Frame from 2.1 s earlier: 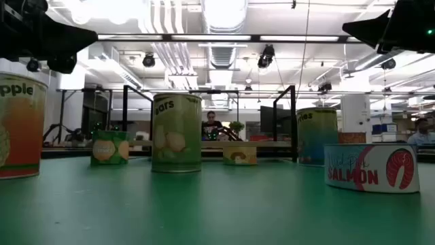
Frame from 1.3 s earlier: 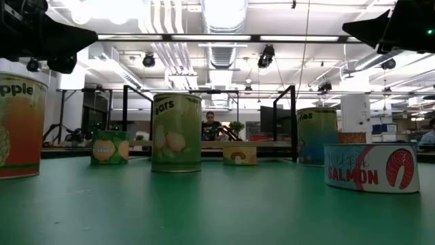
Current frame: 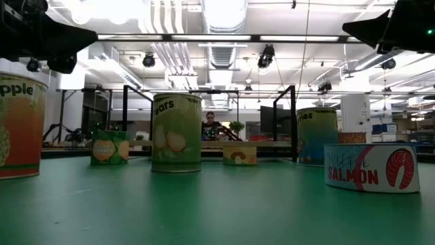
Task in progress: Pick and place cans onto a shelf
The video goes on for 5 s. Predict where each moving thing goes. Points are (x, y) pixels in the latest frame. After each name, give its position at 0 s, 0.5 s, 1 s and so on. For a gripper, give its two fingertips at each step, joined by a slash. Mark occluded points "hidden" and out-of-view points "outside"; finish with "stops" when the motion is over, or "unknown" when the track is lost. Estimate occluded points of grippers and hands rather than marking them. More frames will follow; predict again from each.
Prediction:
green pears can: (177, 133) (177, 133) (177, 133) (177, 133) (177, 133) (177, 133) (177, 133) (177, 133) (177, 133) (180, 126) (197, 93)
robot's left gripper: (94, 36)/(94, 36) (94, 36)/(94, 36) (95, 37)/(94, 37) outside outside outside (159, 43)/(159, 43) (171, 61)/(168, 47) (177, 100)/(175, 94) (178, 109)/(175, 107) (201, 61)/(210, 54)
robot's right gripper: (336, 36)/(336, 36) (336, 36)/(336, 36) (336, 36)/(336, 36) (336, 34)/(336, 37) (337, 27)/(337, 29) outside/(340, 1) (332, 0)/(332, 2) outside (332, 1)/(332, 3) stops

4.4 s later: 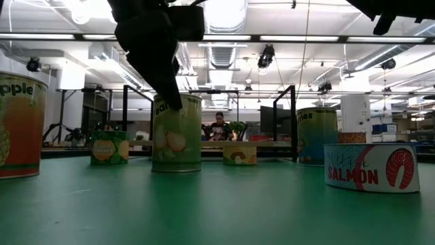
green pears can: (177, 133) (193, 100) (210, 67) (204, 97) (204, 113) (207, 118) (210, 123) stops
robot's left gripper: (177, 109)/(175, 108) (194, 80)/(200, 74) (198, 56)/(212, 53) (190, 86)/(203, 86) (201, 110)/(215, 111) (203, 110)/(219, 111) (204, 90)/(217, 90) (202, 102)/(202, 104) (200, 109)/(200, 109) (199, 106)/(199, 106) (185, 92)/(185, 92)
robot's right gripper: (332, 2)/(332, 3) (331, 3)/(331, 5) (331, 4)/(331, 5) (331, 4)/(331, 6) (331, 5)/(331, 7) (330, 7)/(330, 9) (330, 8)/(330, 9) (330, 9)/(330, 10) (329, 12)/(329, 13) (329, 13)/(329, 14) (329, 9)/(329, 11)

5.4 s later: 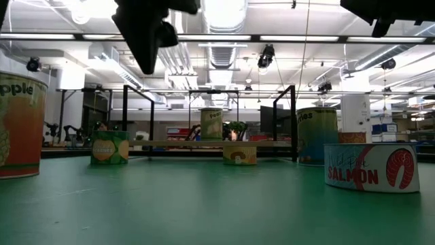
orange pineapple can: (18, 125) (18, 125) (18, 125) (18, 125) (18, 125) (22, 113) (111, 69) (184, 75) (197, 104) (202, 118) (202, 120)
robot's left gripper: (145, 73)/(145, 73) (110, 50)/(110, 50) (9, 39)/(16, 28) outside/(11, 71) outside/(9, 81) (1, 93)/(9, 86) (117, 36)/(120, 6) (182, 63)/(183, 55) (193, 89)/(199, 88) (198, 100)/(204, 100) (199, 100)/(205, 101)
robot's right gripper: (329, 9)/(329, 10) (312, 6)/(312, 8) (303, 6)/(303, 7) (303, 8)/(303, 9) (304, 13)/(303, 14) (304, 13)/(303, 14) (304, 13)/(303, 14) (305, 18)/(304, 19) (306, 23)/(305, 24) (306, 26)/(306, 27) (307, 28)/(307, 29)

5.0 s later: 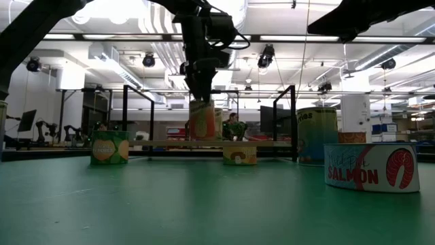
orange pineapple can: (202, 120) (202, 120) (202, 120) (204, 120) (205, 120) (207, 120) (209, 120) (215, 120) stops
robot's left gripper: (199, 100)/(205, 101) (208, 81)/(215, 76) (186, 84)/(189, 85) (182, 100)/(183, 100) (185, 107)/(185, 107) (194, 104)/(194, 104) (191, 106)/(191, 106) (192, 107)/(192, 107) (203, 81)/(203, 81) (191, 71)/(191, 71) (201, 80)/(201, 80)
robot's right gripper: (307, 28)/(307, 29) (307, 29)/(307, 30) (308, 32)/(308, 33) (308, 33)/(308, 34) (308, 33)/(308, 34) (309, 33)/(308, 34) (309, 33)/(308, 34) (309, 34)/(308, 35) (294, 34)/(294, 34) (250, 46)/(250, 46) (237, 83)/(237, 83)

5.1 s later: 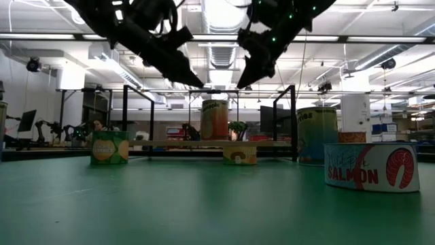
robot's left gripper: (202, 86)/(202, 86) (203, 93)/(203, 93) (208, 99)/(208, 99) (206, 100)/(206, 100) (206, 99)/(206, 99) (199, 92)/(199, 92) (187, 102)/(187, 102) (194, 110)/(194, 110) (193, 111)/(193, 111) (195, 111)/(195, 111) (187, 114)/(187, 114)
robot's right gripper: (237, 88)/(237, 88) (230, 107)/(230, 107) (230, 107)/(230, 107) (224, 102)/(224, 102) (224, 103)/(224, 103) (226, 104)/(226, 104) (224, 107)/(224, 107) (221, 105)/(221, 105) (222, 106)/(222, 106) (225, 105)/(225, 105) (231, 106)/(231, 106)

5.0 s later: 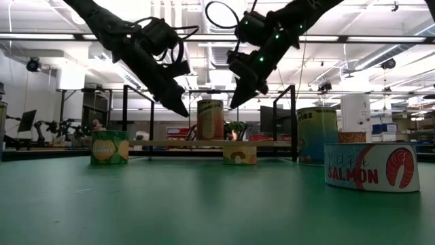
blue and green berries can: (317, 136) (317, 136) (317, 136) (317, 136) (317, 136) (314, 129) (270, 83) (259, 92) (257, 116) (254, 122) (251, 124)
robot's left gripper: (187, 114)/(187, 114) (184, 79)/(184, 79) (181, 53)/(181, 53) (184, 48)/(184, 48) (185, 47)/(185, 47) (184, 48)/(184, 48) (186, 45)/(186, 45) stops
robot's right gripper: (231, 106)/(231, 106) (259, 72)/(259, 72) (312, 83)/(319, 86) (304, 97)/(330, 101) (304, 122)/(328, 119) (305, 116)/(322, 116) (266, 56)/(272, 66) (259, 80)/(256, 80) (259, 108)/(251, 105) (254, 112)/(247, 107) (254, 112)/(247, 107)

